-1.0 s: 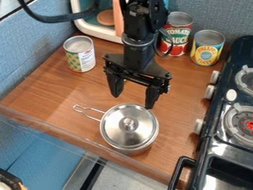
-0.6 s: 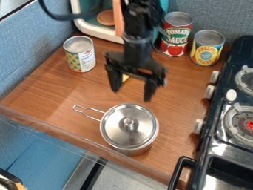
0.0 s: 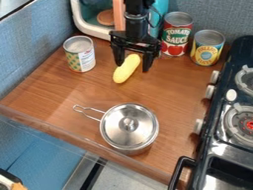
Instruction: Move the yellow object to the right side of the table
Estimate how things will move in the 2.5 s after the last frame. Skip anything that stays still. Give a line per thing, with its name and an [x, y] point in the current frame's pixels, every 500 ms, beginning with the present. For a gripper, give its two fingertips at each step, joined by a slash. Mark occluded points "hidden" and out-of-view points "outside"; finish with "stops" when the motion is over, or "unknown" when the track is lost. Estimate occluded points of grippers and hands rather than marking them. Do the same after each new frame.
yellow toy corn cob: [127, 69] [127, 69] [134, 69] [150, 68] [159, 77] [167, 88]
black robot gripper: [119, 65]/[145, 72] [116, 68]/[138, 74] [124, 73]/[142, 78] [139, 73]/[157, 78] [147, 82]/[168, 87] [153, 92]/[177, 99]

